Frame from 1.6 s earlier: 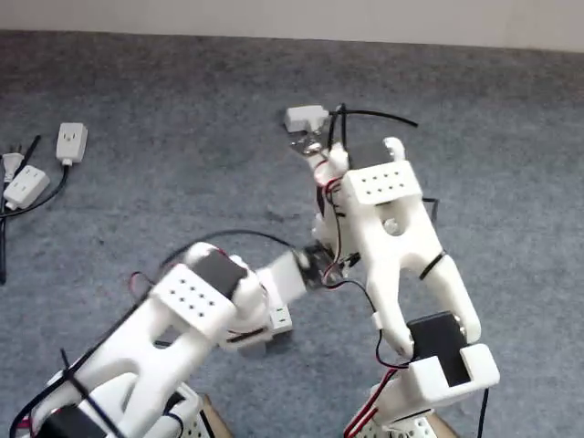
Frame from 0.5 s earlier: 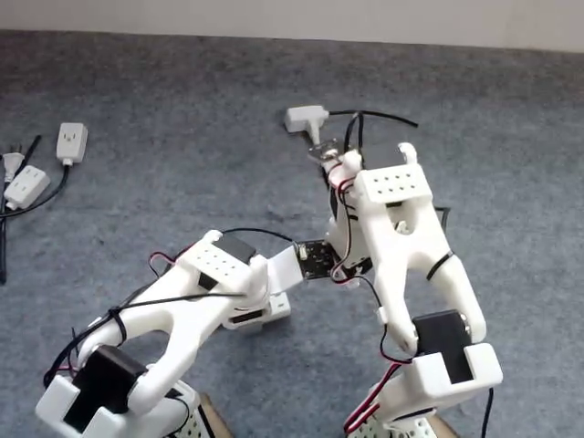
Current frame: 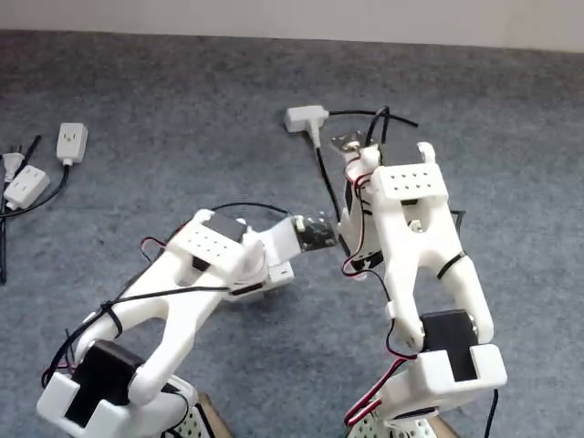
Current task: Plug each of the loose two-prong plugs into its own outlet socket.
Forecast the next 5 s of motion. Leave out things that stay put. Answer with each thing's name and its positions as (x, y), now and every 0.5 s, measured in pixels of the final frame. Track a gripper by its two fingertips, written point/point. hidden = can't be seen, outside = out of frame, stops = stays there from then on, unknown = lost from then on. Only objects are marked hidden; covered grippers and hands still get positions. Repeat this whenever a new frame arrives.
white outlet socket with black cord: (271, 277) (257, 277) (245, 265) (242, 256) (247, 268) (247, 268) (247, 269) (247, 270) (247, 269) (251, 266) (254, 265)
white two-prong plug with black cord: (360, 274) (360, 274) (357, 274) (337, 272) (313, 267) hidden (267, 265) (260, 270) (268, 268) (286, 269) (289, 273)
left gripper: (253, 299)/(244, 271) (241, 301)/(230, 272) (218, 279)/(202, 254) (169, 245)/(145, 233) (125, 248)/(94, 243) (112, 249)/(81, 246) (114, 248)/(85, 245) (127, 247)/(98, 243) (164, 260)/(139, 249) (203, 272)/(181, 254) (205, 257)/(181, 239)
right gripper: (355, 272)/(368, 269) (355, 272)/(368, 269) (352, 273)/(364, 270) (331, 271)/(343, 266) (297, 264)/(308, 256) (276, 260)/(286, 252) (262, 264)/(274, 259) (254, 269)/(266, 263) (262, 266)/(274, 261) (280, 269)/(293, 263) (284, 275)/(297, 268)

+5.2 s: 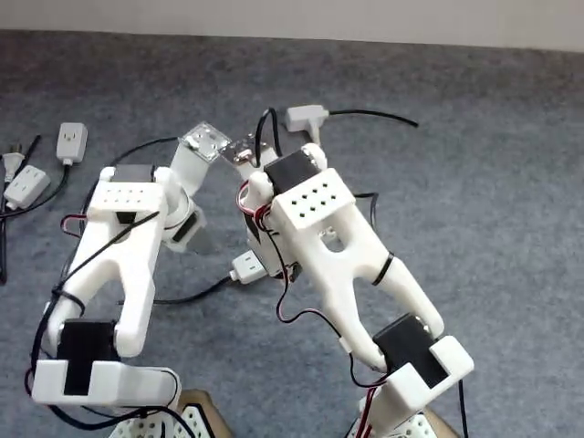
white outlet socket with black cord: (255, 265) (256, 267) (258, 270) (260, 304) stops
white two-prong plug with black cord: (289, 273) (308, 266) (328, 258) (328, 258) (311, 264) (298, 278) (318, 268) (322, 255) (333, 265) (350, 260) (353, 259)
left gripper: (203, 247)/(179, 230) (224, 249)/(203, 231) (246, 250)/(227, 232) (259, 279)/(240, 258) (185, 215)/(160, 207) (137, 219)/(111, 217) (171, 257)/(146, 246) (218, 326)/(203, 300) (204, 339)/(207, 301) (242, 332)/(247, 278) (251, 330)/(255, 280)
right gripper: (284, 275)/(297, 268) (303, 265)/(317, 260) (323, 255)/(337, 252) (323, 255)/(337, 252) (305, 261)/(318, 257) (292, 275)/(305, 272) (312, 266)/(326, 261) (317, 254)/(330, 250) (327, 261)/(340, 257) (343, 257)/(357, 254) (347, 256)/(360, 253)

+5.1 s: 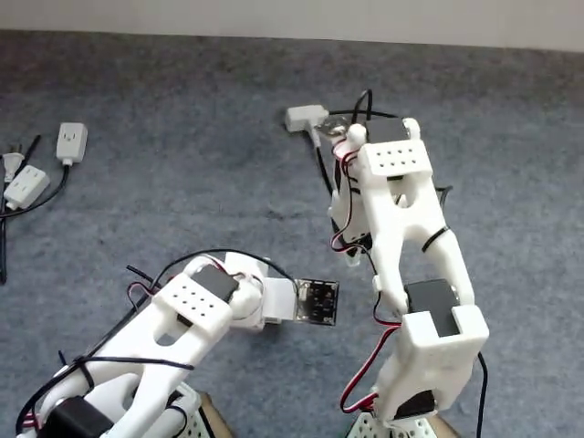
white outlet socket with black cord: (258, 308) hidden (263, 273) (265, 265) (261, 252) (261, 256) stops
white two-prong plug with black cord: (353, 259) (353, 259) (345, 260) (344, 260) (339, 263) (328, 263) (319, 259) (299, 259) (278, 260) stops
left gripper: (251, 329)/(255, 281) (245, 317)/(249, 274) (257, 295)/(257, 256) (255, 289)/(250, 249) (238, 271)/(223, 231) (215, 254)/(191, 214) (188, 230)/(153, 199) (169, 234)/(126, 213) (150, 238)/(99, 227) (146, 239)/(92, 231) (145, 238)/(89, 232)
right gripper: (347, 256)/(360, 253) (347, 256)/(360, 253) (339, 257)/(352, 254) (338, 258)/(352, 254) (332, 259)/(346, 256) (322, 259)/(335, 256) (313, 256)/(326, 252) (292, 257)/(305, 253) (271, 259)/(284, 254) stops

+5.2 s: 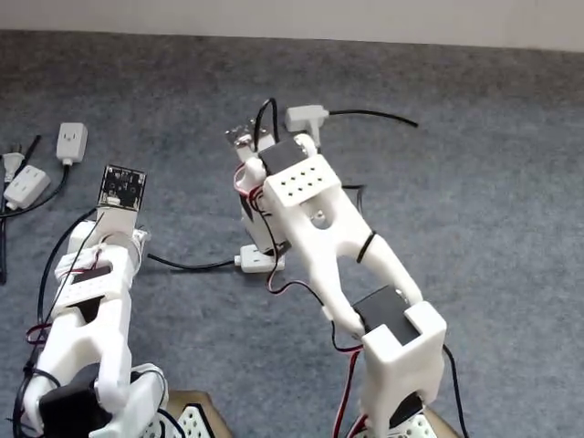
left gripper: (145, 237)/(89, 232) (144, 232)/(89, 228) (148, 227)/(92, 224) (151, 224)/(95, 222) (152, 224)/(95, 222) (156, 225)/(99, 221) (162, 225)/(104, 221) (162, 225)/(104, 221) (162, 225)/(104, 221) (154, 224)/(96, 220) (142, 221)/(84, 219)

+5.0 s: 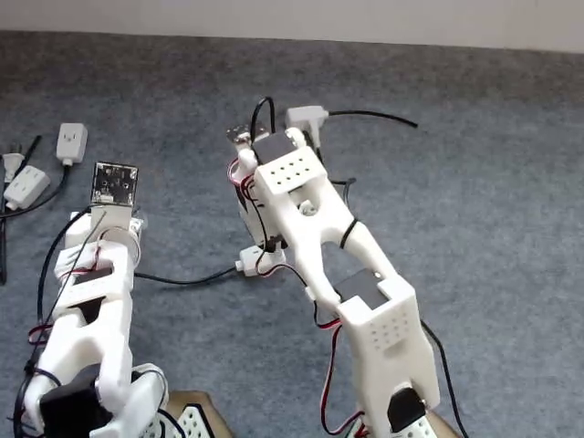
left gripper: (142, 221)/(84, 219) (141, 221)/(84, 219) (180, 219)/(119, 209) (228, 247)/(175, 222) (269, 285)/(233, 246) (280, 273)/(245, 233) (286, 250)/(255, 212) (284, 188)/(256, 155) (293, 164)/(281, 123) (264, 170)/(261, 126) (162, 162)/(144, 138)
right gripper: (271, 250)/(284, 245) (273, 245)/(286, 241) (320, 237)/(334, 233) (349, 253)/(363, 250) (347, 285)/(362, 283) (344, 289)/(359, 287) stops

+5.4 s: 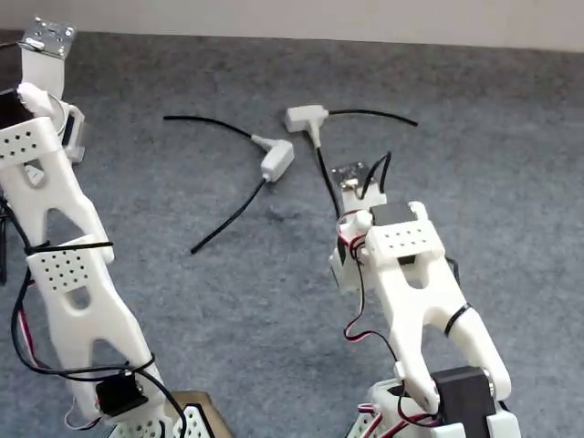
white outlet socket with black cord: (71, 143) (71, 143) hidden (71, 143) (71, 143) (81, 145) (94, 147) (106, 149) (162, 136) (239, 221) (247, 327)
left gripper: (80, 155)/(50, 148) (90, 154)/(62, 145) (120, 152)/(91, 142) (77, 162)/(50, 151) (72, 171)/(46, 161) (81, 172)/(56, 160) (94, 171)/(70, 157) (107, 169)/(84, 154) (158, 158)/(136, 142) (233, 242)/(214, 219) (240, 347)/(227, 319)
right gripper: (344, 291)/(359, 288) (345, 291)/(359, 288) (346, 291)/(360, 289) (342, 293)/(357, 290) (342, 293)/(357, 290) (342, 293)/(357, 291) (342, 294)/(357, 291) (342, 295)/(357, 292) (346, 297)/(360, 295) (359, 303)/(373, 301) (367, 315)/(381, 313)

